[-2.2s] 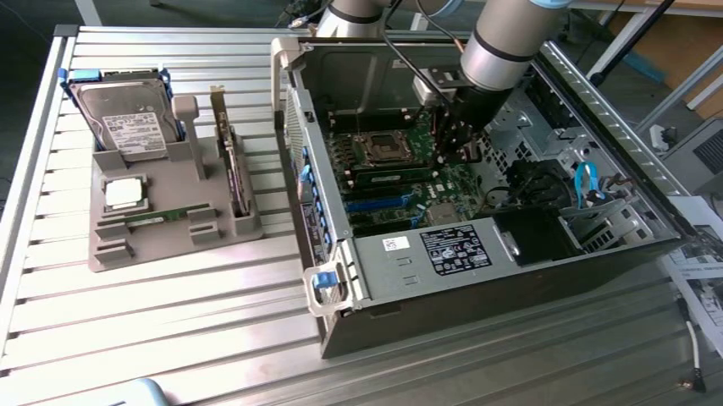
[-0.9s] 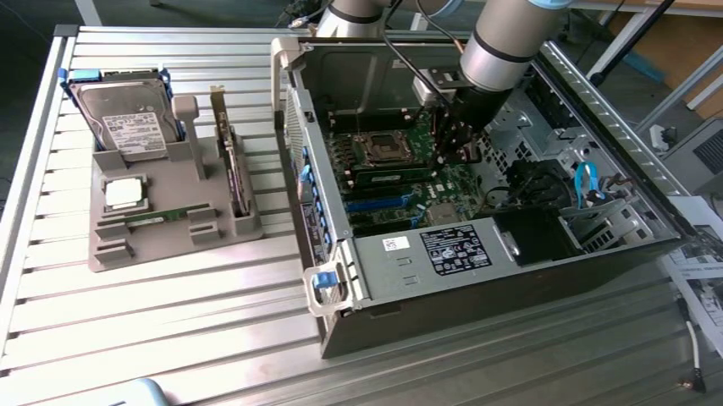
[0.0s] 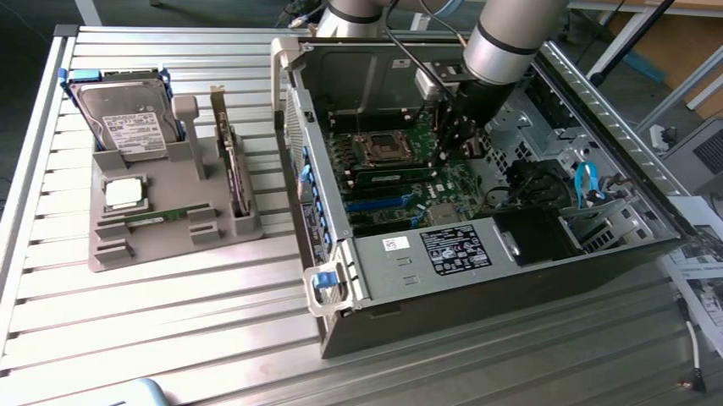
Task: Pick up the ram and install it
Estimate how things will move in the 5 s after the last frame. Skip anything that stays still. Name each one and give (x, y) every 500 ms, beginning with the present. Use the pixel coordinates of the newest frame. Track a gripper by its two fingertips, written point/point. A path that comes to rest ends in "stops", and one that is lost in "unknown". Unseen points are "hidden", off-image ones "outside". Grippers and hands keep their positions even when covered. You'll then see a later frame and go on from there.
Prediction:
gripper: (439, 163)/(439, 163) (440, 160)/(441, 160) (441, 159)/(441, 159) (440, 159)/(440, 159) (435, 159)/(435, 160) (430, 160)/(430, 160) (426, 161)/(426, 161) (421, 161)/(422, 161) (417, 161)/(417, 162) (412, 162)/(412, 162) (408, 162)/(408, 163)

